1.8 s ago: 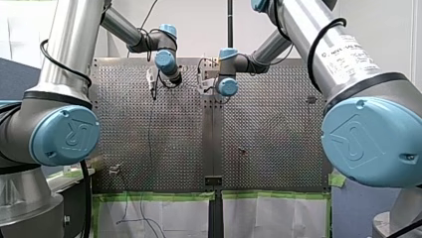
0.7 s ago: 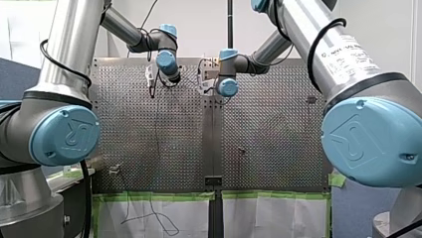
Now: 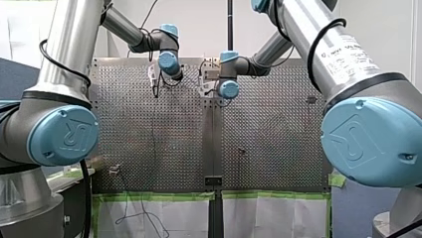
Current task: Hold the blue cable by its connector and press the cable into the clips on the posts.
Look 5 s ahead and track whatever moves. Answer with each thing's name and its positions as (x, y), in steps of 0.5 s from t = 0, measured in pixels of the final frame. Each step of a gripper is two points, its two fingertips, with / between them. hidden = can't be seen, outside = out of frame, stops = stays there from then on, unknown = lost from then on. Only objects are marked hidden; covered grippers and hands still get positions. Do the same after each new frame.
blue cable: (154, 156) (154, 156) (150, 150) (147, 145) (149, 143) (152, 141) (150, 142) (149, 142) (144, 143) (139, 143) (140, 144)
left gripper: (177, 75)/(175, 80) (183, 80)/(182, 85) (190, 88)/(189, 93) (196, 95)/(195, 101) (199, 99)/(198, 105) (203, 107)/(202, 112) (208, 112)/(207, 117) (213, 118)/(212, 123) (216, 124)/(215, 130) (220, 129)/(219, 134) (224, 131)/(222, 136)
right gripper: (218, 89)/(218, 93) (220, 91)/(220, 95) (226, 94)/(226, 98) (232, 99)/(232, 103) (237, 105)/(237, 109) (240, 110)/(240, 114) (242, 115)/(242, 119) (243, 120)/(243, 124) (249, 123)/(249, 127) (254, 126)/(254, 130) (256, 131)/(256, 135)

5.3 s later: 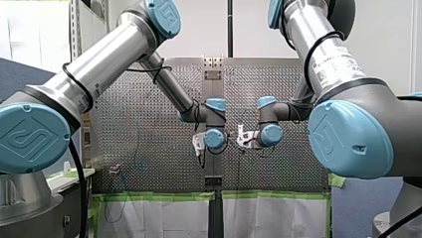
left gripper: (225, 135)/(224, 140) (226, 142)/(225, 147) (229, 145)/(228, 151) (232, 155)/(231, 160) (235, 162)/(233, 167) (237, 158)/(236, 163) (239, 155)/(238, 160) (242, 152)/(240, 157) (242, 151)/(241, 156) (241, 150)/(240, 155) (239, 148)/(238, 153)
right gripper: (256, 135)/(256, 139) (258, 139)/(258, 143) (261, 151)/(261, 155) (266, 151)/(266, 155) (270, 151)/(270, 155) (274, 151)/(274, 155) (278, 152)/(278, 156) (281, 152)/(281, 156) (283, 150)/(283, 154) stops

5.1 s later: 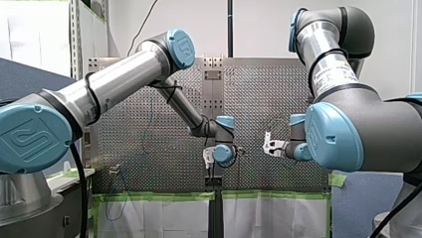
left gripper: (239, 148)/(237, 153) (236, 147)/(235, 153) (234, 147)/(233, 152) (232, 146)/(231, 152) (230, 146)/(228, 151) (228, 147)/(227, 152) (228, 149)/(226, 155) (233, 141)/(232, 147) (238, 143)/(237, 148) (242, 145)/(241, 150) (247, 145)/(246, 151)

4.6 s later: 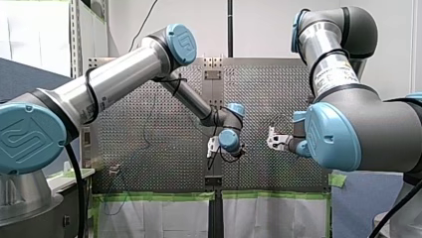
left gripper: (243, 145)/(242, 151) (249, 145)/(247, 151) (251, 146)/(250, 151) (251, 146)/(250, 151) (249, 148)/(248, 153) (248, 149)/(247, 153) (248, 149)/(247, 153) (249, 148)/(247, 152) (249, 146)/(248, 151) (246, 140)/(245, 145) (239, 130)/(238, 135)

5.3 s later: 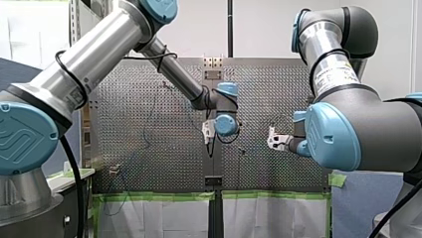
blue cable: (149, 143) (149, 143) (149, 143) (149, 142) (164, 136) (174, 133) stops
left gripper: (237, 124)/(235, 130) (233, 114)/(232, 120) (229, 107)/(228, 112) (220, 97)/(220, 104) (211, 91)/(211, 99) (203, 99)/(202, 107) (198, 113)/(198, 120) stops
right gripper: (286, 141)/(286, 145) (287, 141)/(287, 145) (287, 140)/(287, 144) (288, 132)/(288, 136) (288, 120)/(288, 124) (288, 110)/(288, 114) stops

